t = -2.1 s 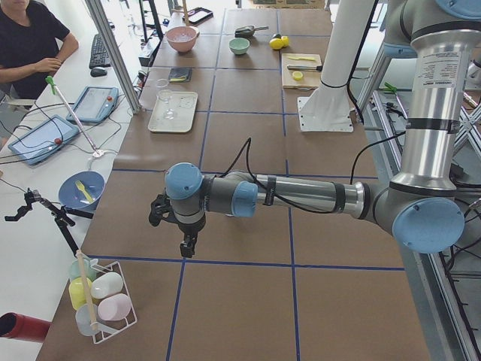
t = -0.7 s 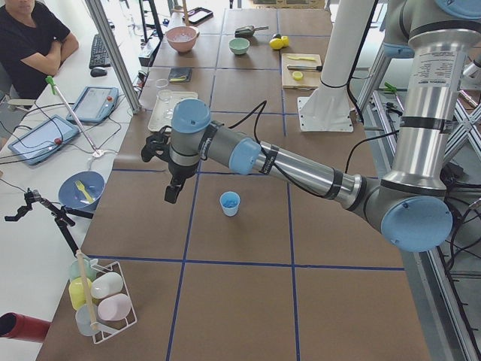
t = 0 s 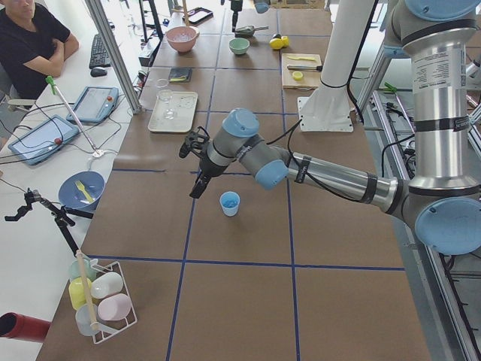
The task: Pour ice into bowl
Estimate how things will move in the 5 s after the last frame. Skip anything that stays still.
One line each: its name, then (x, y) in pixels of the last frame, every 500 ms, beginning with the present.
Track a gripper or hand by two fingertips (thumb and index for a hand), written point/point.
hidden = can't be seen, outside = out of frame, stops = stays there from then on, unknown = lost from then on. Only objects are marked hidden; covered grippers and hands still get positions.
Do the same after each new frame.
green bowl: (239, 46) (239, 46) (239, 46) (241, 46) (242, 45) (242, 46) (237, 52) (232, 58) (231, 65) (234, 74) (238, 81)
left gripper: (194, 198)/(198, 193) (202, 199)/(201, 195) (210, 200)/(205, 196) (216, 199)/(210, 195) (222, 197)/(215, 194) (228, 198)/(221, 192) (236, 205)/(232, 192) (244, 211)/(242, 192) (244, 215)/(244, 192) (239, 215)/(240, 192) (235, 216)/(237, 193)
right gripper: (233, 32)/(234, 29) (237, 37)/(238, 34) (241, 42)/(242, 39) (242, 43)/(243, 39) (243, 42)/(243, 39) (243, 44)/(243, 40) (238, 49)/(238, 46) (234, 55)/(234, 52) (234, 62)/(234, 59) (238, 70)/(238, 67) (242, 77)/(242, 74)
hand on the left: (56, 45)/(59, 40) (56, 44)/(58, 39) (56, 44)/(57, 38) (56, 44)/(57, 38) (56, 44)/(57, 38) (56, 43)/(57, 38) (56, 43)/(56, 37) (55, 42)/(55, 36) (61, 39)/(62, 34) (72, 35)/(76, 31) (78, 33)/(84, 31)

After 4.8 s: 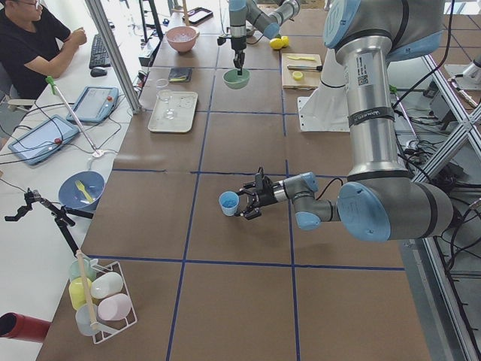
light blue cup: (229, 204) (229, 204) (229, 204) (228, 204) (227, 203) (223, 197) (214, 178) (212, 174) (212, 172) (213, 164) (216, 154)
green bowl: (236, 78) (240, 84) (245, 90) (246, 91) (246, 91) (247, 92) (247, 101) (241, 119) (242, 126) stops
left gripper: (236, 215)/(238, 193) (234, 216)/(236, 193) (232, 217)/(234, 194) (230, 216)/(232, 194) (228, 214)/(229, 194) (223, 207)/(225, 188) (212, 188)/(215, 170) (209, 183)/(213, 167) (208, 180)/(212, 165) (209, 171)/(212, 157) (212, 160)/(216, 147)
right gripper: (240, 74)/(240, 71) (244, 80)/(244, 77) (248, 85)/(248, 82) (248, 86)/(248, 83) (249, 86)/(249, 83) (249, 88)/(249, 85) (249, 97)/(249, 94) (244, 114)/(244, 111) (243, 121)/(243, 117) (241, 114)/(241, 110) (238, 102)/(239, 98)
hand on the left: (77, 32)/(83, 29) (80, 35)/(85, 33) (82, 37)/(88, 37) (69, 29)/(72, 27) (55, 21)/(55, 16) (43, 14)/(42, 8) (41, 14)/(40, 7) (39, 13)/(37, 5) stops

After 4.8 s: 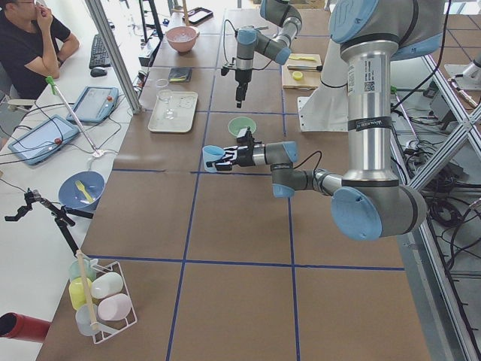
light blue cup: (213, 159) (220, 149) (226, 140) (231, 132) (233, 127) (235, 123) (236, 120) (236, 119) (236, 117) (238, 113) (241, 115)
left gripper: (209, 165)/(213, 151) (215, 154)/(219, 142) (222, 143)/(225, 132) (227, 134)/(230, 124) (231, 132)/(230, 119) (234, 129)/(231, 115) (237, 127)/(231, 112) (239, 126)/(231, 111) (240, 124)/(231, 110) (240, 120)/(232, 106) (239, 120)/(234, 111)
right gripper: (238, 107)/(240, 103) (237, 97)/(238, 93) (235, 87)/(236, 83) (234, 80)/(235, 76) stops

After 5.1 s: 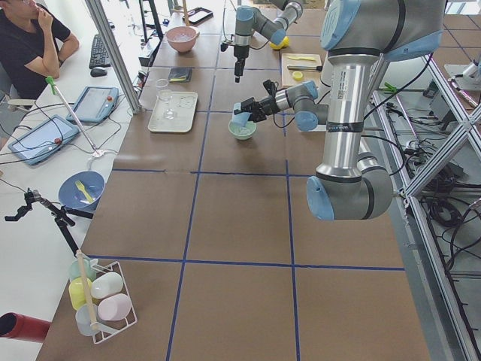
light blue cup: (241, 115) (240, 136) (238, 153) (236, 165) (226, 174) (222, 184) (220, 193) (222, 196) (227, 201) stops
green bowl: (242, 128) (242, 128) (242, 128) (242, 128) (242, 128) (240, 123) (237, 116) (233, 94) (234, 75) (234, 70) (235, 66)
left gripper: (239, 120)/(234, 111) (235, 140)/(235, 132) (232, 156)/(235, 147) (230, 171)/(234, 158) (220, 182)/(225, 167) (217, 192)/(221, 176) (216, 202)/(220, 185) (219, 206)/(223, 188) (227, 211)/(229, 192) stops
right gripper: (237, 83)/(238, 79) (239, 92)/(240, 88) (240, 100)/(241, 96) (240, 108)/(241, 104) (243, 121)/(243, 117) (242, 118)/(242, 115) (240, 111)/(240, 108) (235, 90)/(235, 87) (236, 71)/(236, 68) (235, 66)/(235, 63) (236, 61)/(236, 58)

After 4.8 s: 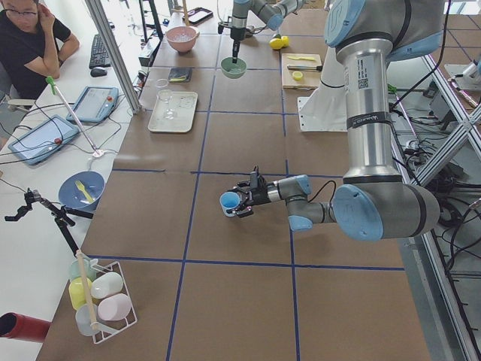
green bowl: (233, 68) (237, 64) (241, 60) (244, 55) (247, 48) (247, 47) stops
left gripper: (229, 213)/(231, 193) (224, 208)/(227, 188) (220, 203)/(223, 184) (211, 199)/(215, 181) (194, 199)/(200, 183) (190, 201)/(197, 185) (189, 203)/(196, 188) (188, 205)/(196, 190) (176, 218)/(179, 206) (163, 232)/(161, 223) (181, 248)/(180, 240)
right gripper: (234, 63)/(234, 60) (238, 60)/(238, 57) (242, 56)/(242, 53) (245, 51)/(245, 48) (247, 43)/(247, 40) (245, 38)/(245, 35) (242, 34)/(243, 31) (239, 29)/(240, 26) outside outside outside

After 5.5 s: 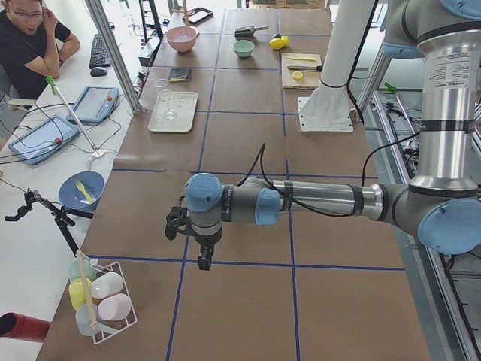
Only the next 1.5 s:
hand on the left: (45, 18)/(46, 9) (49, 26)/(50, 18) (52, 34)/(54, 28) (56, 42)/(58, 37)

